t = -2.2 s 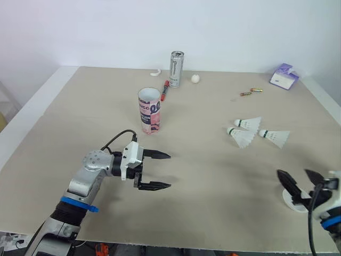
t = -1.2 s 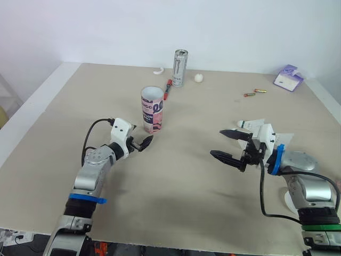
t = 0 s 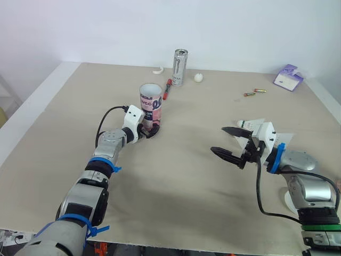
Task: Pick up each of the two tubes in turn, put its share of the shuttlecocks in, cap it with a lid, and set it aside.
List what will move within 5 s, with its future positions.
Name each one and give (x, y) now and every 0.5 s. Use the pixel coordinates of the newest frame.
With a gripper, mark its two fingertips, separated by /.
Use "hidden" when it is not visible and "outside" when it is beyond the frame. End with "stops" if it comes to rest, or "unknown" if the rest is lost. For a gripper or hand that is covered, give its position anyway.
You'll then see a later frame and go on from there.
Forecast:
pink shuttlecock tube: (151, 107) (153, 107) (153, 107) (156, 111) (165, 123) (174, 134) (184, 159) (185, 158) (187, 155) (188, 154) (189, 153)
left gripper: (140, 116)/(159, 125) (142, 115)/(162, 125) (143, 115)/(162, 125) (146, 119)/(163, 130) (157, 129)/(167, 143) (167, 139)/(172, 156) (169, 158)/(168, 178) (168, 155)/(166, 173) (169, 154)/(167, 171) stops
right gripper: (210, 148)/(221, 128) (210, 148)/(221, 128) (210, 148)/(221, 128) (210, 152)/(221, 131) (209, 159)/(220, 137) (209, 166)/(220, 142) (211, 181)/(221, 156) (214, 180)/(224, 155) (216, 174)/(228, 152) (225, 158)/(240, 145) (232, 143)/(251, 140)

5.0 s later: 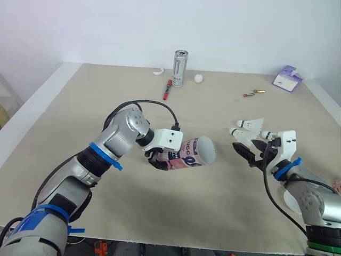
pink shuttlecock tube: (189, 153) (188, 153) (188, 152) (187, 150) (186, 147) stops
white shuttlecock: (243, 137) (243, 137) (242, 134) (243, 129) (227, 133) (217, 137) hidden hidden hidden hidden hidden
right gripper: (232, 143)/(251, 140) (232, 136)/(247, 137) (235, 135)/(239, 134) (236, 136)/(240, 134) (224, 144)/(229, 140) (217, 147)/(223, 132) (245, 142)/(260, 123) (281, 136)/(305, 133) (274, 138)/(295, 136) (272, 138)/(286, 137) (276, 136)/(281, 135)

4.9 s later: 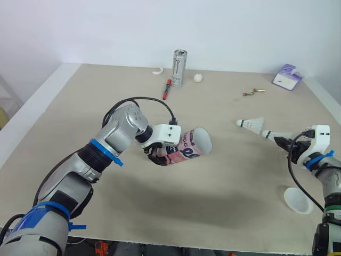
white shuttlecock: (278, 139) (291, 128) (237, 132) (210, 140) (197, 143) (196, 143) (196, 143) (196, 143) (196, 143) (196, 143) hidden
white shuttlecock: (251, 125) (251, 125) (251, 125) (251, 125) (251, 125) (251, 125) (250, 125) (250, 122) (245, 114) (218, 129) (204, 139)
right gripper: (274, 138)/(279, 137) (282, 129)/(287, 128) (235, 141)/(240, 137) (216, 147)/(223, 133) (231, 138)/(245, 120) (256, 130)/(274, 126) (248, 127)/(258, 125) (241, 122)/(245, 121) (236, 120)/(240, 118) (216, 138)/(222, 130) (221, 137)/(228, 113)

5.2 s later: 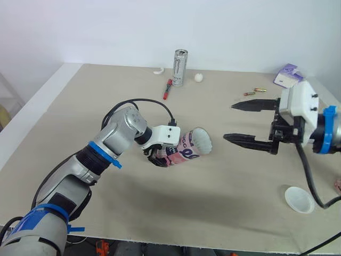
pink shuttlecock tube: (186, 147) (187, 148) (187, 147) (184, 146) (184, 144) (184, 144) (188, 143) (192, 143) (194, 150) (197, 160) (198, 161)
white shuttlecock: (198, 142) (198, 142) hidden hidden hidden hidden hidden (197, 137) (196, 143) (198, 153) (199, 155)
white round lid: (298, 201) (298, 201) (298, 200) (296, 196) (296, 196) (296, 196) (301, 200) (305, 203) (305, 203) (304, 202) (302, 201)
left gripper: (168, 150)/(168, 167) (169, 150)/(168, 167) (169, 149)/(168, 166) (167, 148)/(166, 165) (167, 146)/(167, 164) (167, 146)/(168, 163) (171, 146)/(172, 163) (180, 148)/(182, 166) (191, 157)/(194, 176) (193, 165)/(196, 185) (192, 166)/(193, 186)
right gripper: (223, 137)/(231, 107) (203, 137)/(203, 134) (184, 148)/(184, 145) (174, 151)/(174, 148) (175, 150)/(174, 147) (175, 150)/(174, 147) (198, 139)/(197, 135) (230, 133)/(231, 130) (259, 143)/(260, 140) (277, 162)/(283, 156) (297, 186)/(311, 175)

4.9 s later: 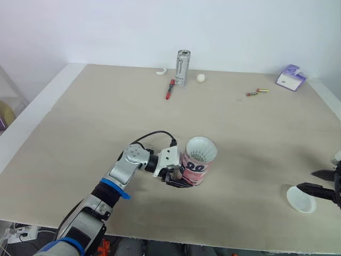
white round lid: (302, 201) (302, 201) (302, 201) (300, 201) (264, 153) (206, 147) (204, 147) (203, 147) (202, 147) (200, 147) (196, 147)
right gripper: (296, 186)/(311, 173) (298, 189)/(309, 180) (299, 193)/(306, 187) (300, 194)/(303, 190) (263, 141)/(264, 136) (200, 133)/(200, 129) (198, 137)/(197, 132) (199, 141)/(195, 131) (201, 140)/(199, 133) (200, 140)/(200, 137) (191, 146)/(191, 142)

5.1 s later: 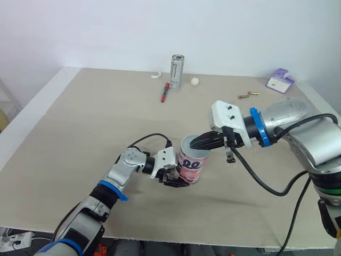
pink shuttlecock tube: (192, 160) (194, 160) (192, 159) (190, 161) (189, 162) (186, 160) (184, 158) (184, 157) (229, 150) (308, 147) (331, 155)
white round lid: (196, 147) (197, 147) (196, 147) (194, 149) (192, 150) (188, 148) (186, 146) (186, 146) (236, 138) (307, 126) hidden
left gripper: (188, 165)/(190, 185) (189, 163)/(191, 186) (186, 159)/(188, 186) (177, 161)/(177, 187) (167, 162)/(166, 189) (166, 163)/(164, 191) (165, 164)/(164, 192) (164, 164)/(164, 191) (165, 163)/(165, 190) (170, 160)/(170, 187) (174, 157)/(175, 184)
right gripper: (190, 147)/(190, 143) (204, 145)/(207, 138) (215, 186)/(222, 165) (199, 187)/(206, 165) (184, 188)/(191, 165) (178, 184)/(186, 161) (172, 181)/(181, 158) (170, 178)/(179, 158) (207, 166)/(220, 153) (277, 154)/(296, 148) (302, 159)/(321, 155)

